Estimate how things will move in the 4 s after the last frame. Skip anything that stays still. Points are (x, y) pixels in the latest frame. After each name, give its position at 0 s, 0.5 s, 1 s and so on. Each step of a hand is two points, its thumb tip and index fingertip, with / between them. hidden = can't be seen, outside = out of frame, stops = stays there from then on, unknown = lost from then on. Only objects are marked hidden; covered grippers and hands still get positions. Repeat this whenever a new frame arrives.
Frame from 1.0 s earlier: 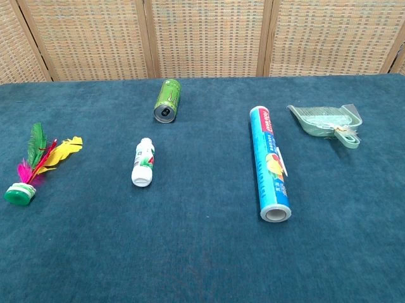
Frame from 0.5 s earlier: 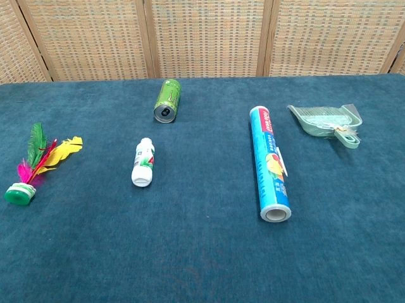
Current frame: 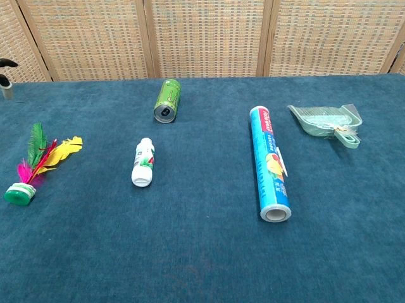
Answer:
colorful feather shuttlecock: (39, 163) (39, 163) (39, 162) (39, 162) (44, 153) (38, 125) (39, 117) (34, 115) (35, 110)
five-fingered robot hand: (0, 120)/(9, 97) (27, 146)/(56, 123) (30, 141)/(49, 126) (34, 136)/(41, 131) (30, 128)/(37, 123) (18, 99)/(23, 95) (19, 95)/(24, 92) (12, 100)/(72, 61) outside

